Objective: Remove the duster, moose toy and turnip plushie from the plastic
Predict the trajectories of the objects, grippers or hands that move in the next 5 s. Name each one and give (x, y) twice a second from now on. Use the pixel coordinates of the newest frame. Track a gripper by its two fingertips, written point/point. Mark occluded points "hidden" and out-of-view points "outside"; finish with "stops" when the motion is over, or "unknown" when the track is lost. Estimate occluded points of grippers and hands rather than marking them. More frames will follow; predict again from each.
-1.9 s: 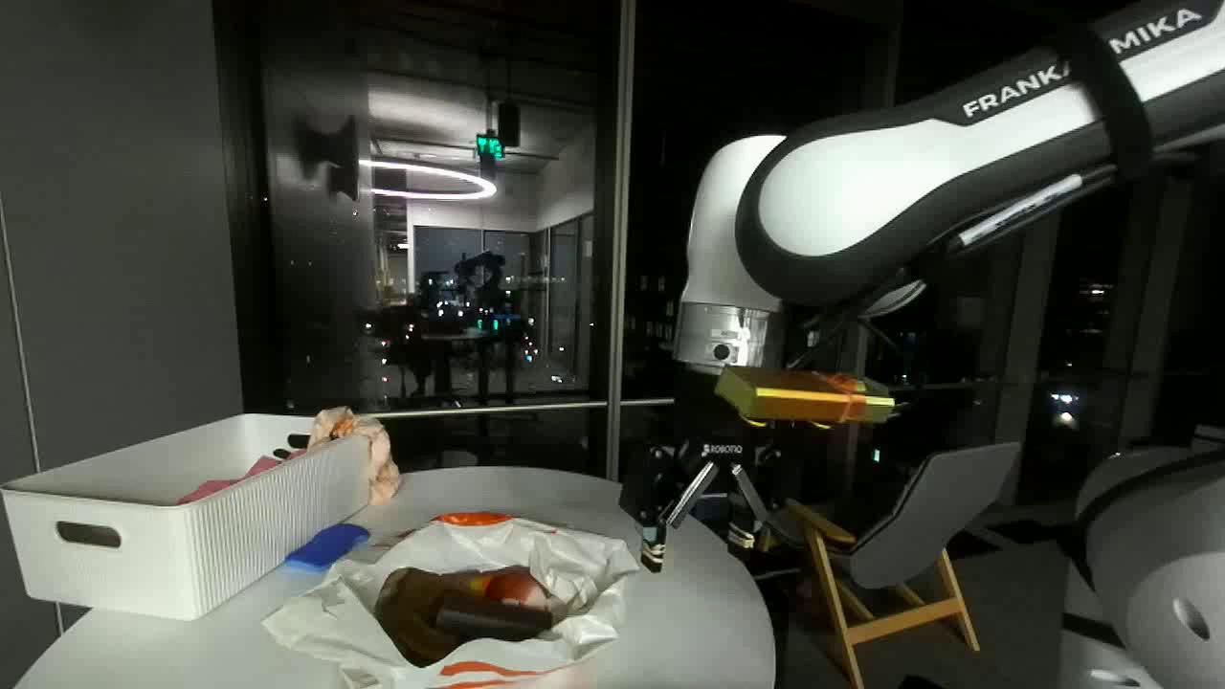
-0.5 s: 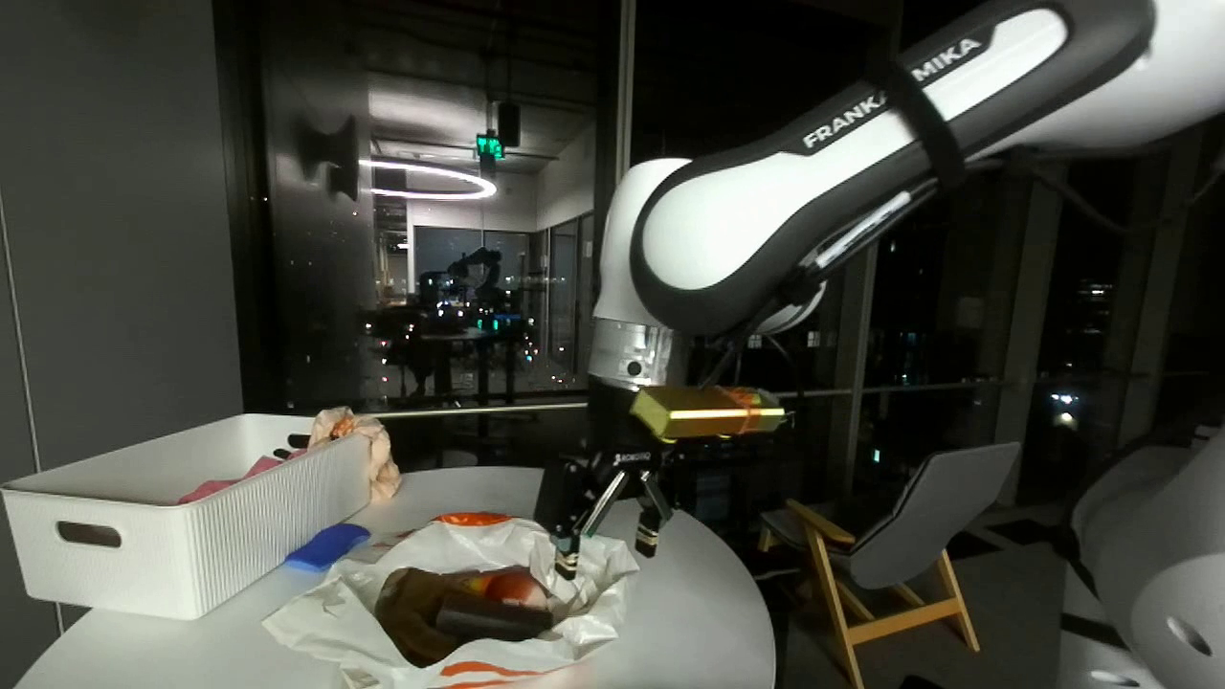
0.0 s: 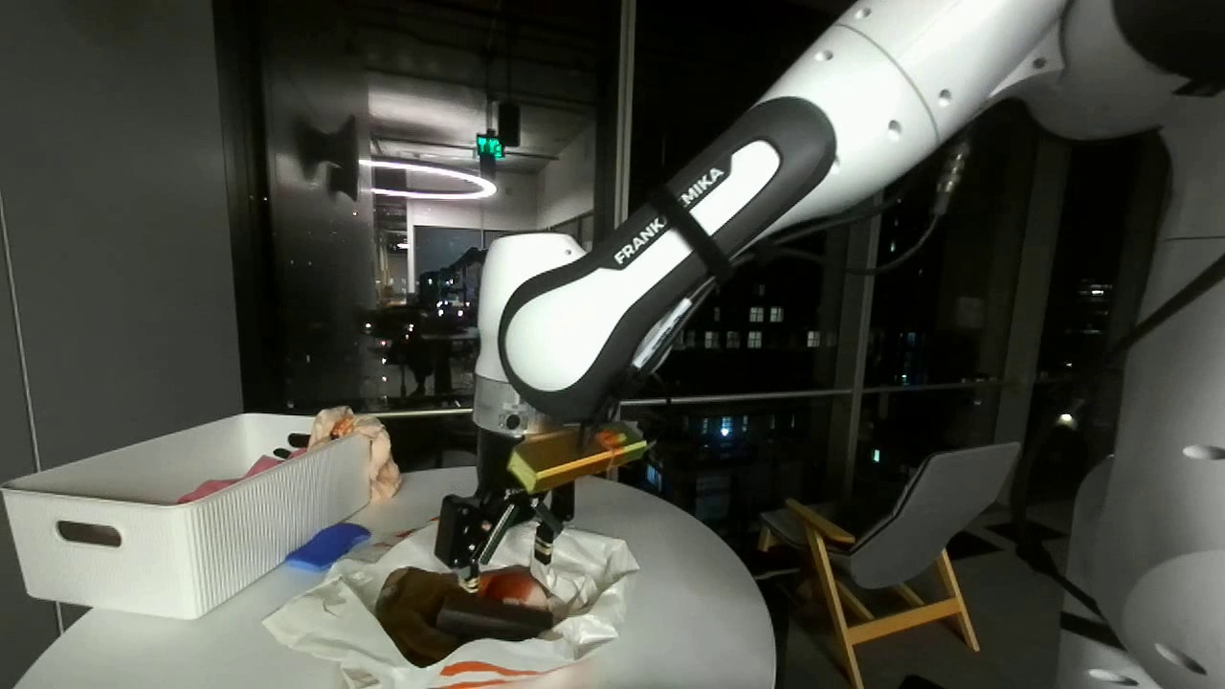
black rectangular duster: (494, 620) (494, 620) (504, 625) (505, 633) (466, 622) (428, 611) (400, 603) hidden hidden hidden hidden
gripper: (540, 558)/(473, 592) (502, 585)/(435, 618) (507, 598)/(462, 628) (489, 604)/(470, 616) (488, 563)/(469, 573) (462, 481)/(443, 490) (354, 614)/(330, 635) outside (389, 662)/outside (451, 507)/(389, 539) (496, 565)/(427, 596)

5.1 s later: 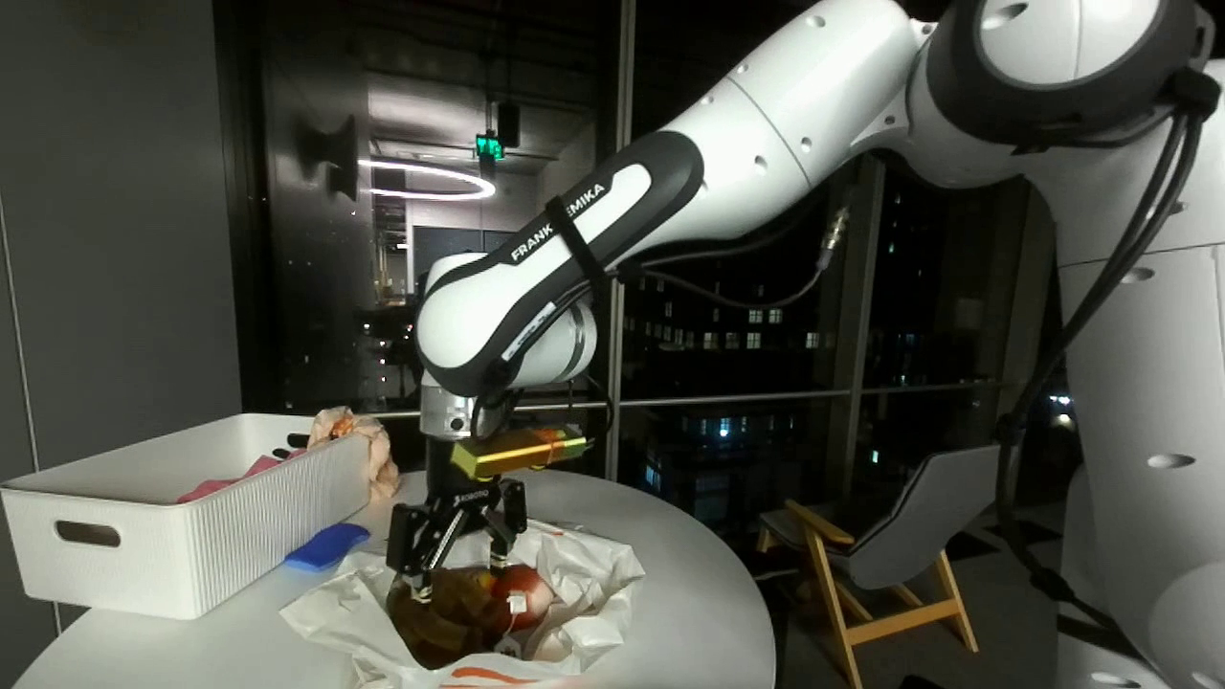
brown moose toy: (442, 612) (442, 613) (444, 616) (444, 618) (432, 620) (429, 628) (427, 637) (427, 641) (429, 641) (425, 637) (403, 636)
gripper: (496, 575)/(427, 606) (482, 589)/(415, 623) (474, 587)/(411, 622) (452, 593)/(422, 608) (431, 572)/(428, 572) (445, 538)/(443, 539) (482, 570)/(443, 583) (490, 603)/(426, 640) (469, 613)/(434, 633) (447, 612)/(440, 615) (429, 570)/(422, 570)

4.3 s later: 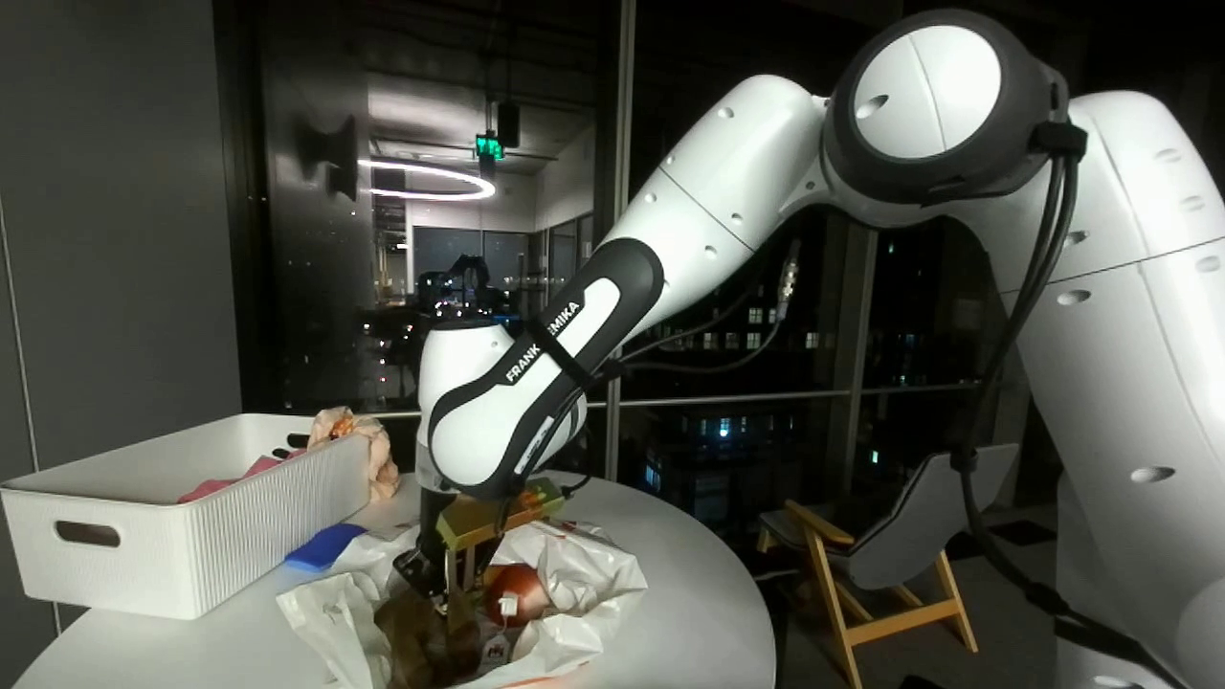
brown moose toy: (433, 637) (411, 637) (389, 636) (360, 650) (300, 670) (247, 685) (233, 683) stops
gripper: (454, 607)/(443, 613) (430, 597)/(423, 598) (433, 547)/(426, 545) (400, 662)/(393, 663) outside outside (301, 668)/outside (387, 527)/(317, 580) (485, 563)/(415, 599) (484, 601)/(426, 641) (479, 582)/(435, 628)

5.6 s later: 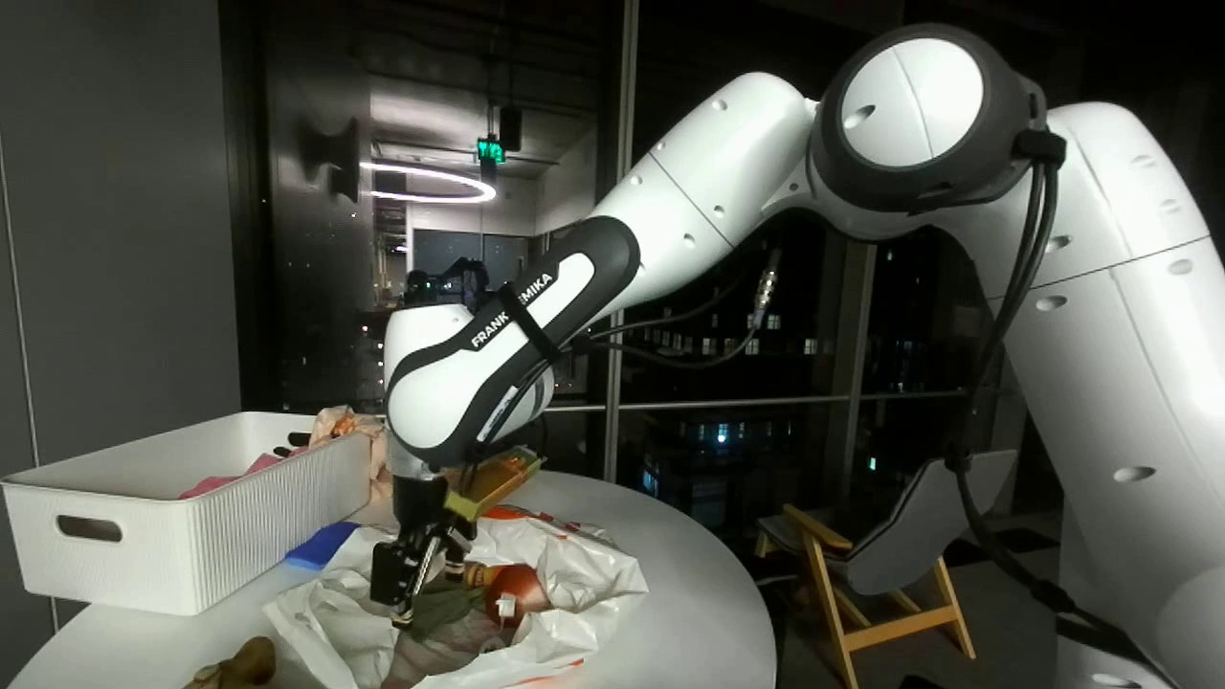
red turnip plushie with green leaves: (482, 599) (482, 599) (482, 598) (485, 589) (490, 574) (490, 575) (490, 576) (485, 571) (486, 555) (478, 522) (481, 495)
gripper: (453, 579)/(406, 623) (452, 578)/(405, 619) (459, 581)/(413, 623) (496, 564)/(460, 606) (496, 540)/(465, 584) (514, 531)/(482, 575) (515, 559)/(484, 593) (504, 560)/(482, 583) (514, 544)/(488, 564) (514, 514)/(484, 526) (507, 487)/(476, 497)

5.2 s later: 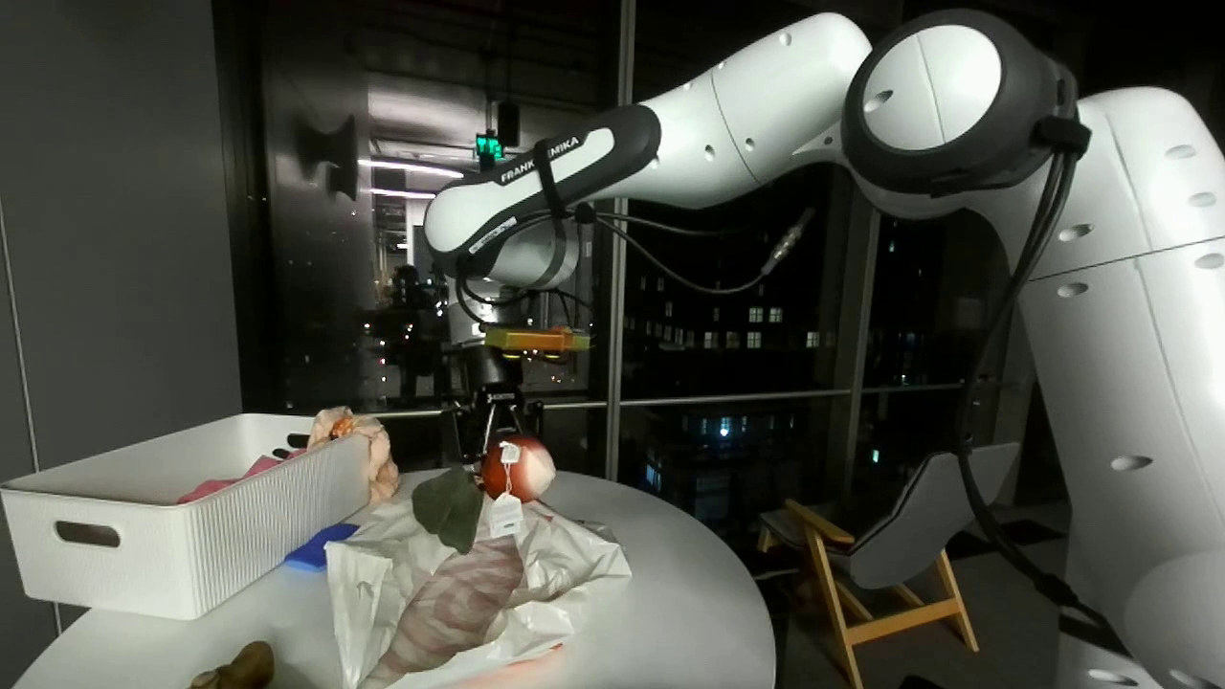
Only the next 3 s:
red turnip plushie with green leaves: (486, 488) (486, 502) (466, 510) (343, 486) (241, 601) (191, 651) (225, 642)
gripper: (522, 483)/(490, 493) (521, 496)/(494, 508) (508, 497)/(485, 516) (386, 459)/(362, 485) (285, 555)/(260, 593) (234, 585)/(186, 652) (328, 461)/(273, 513)

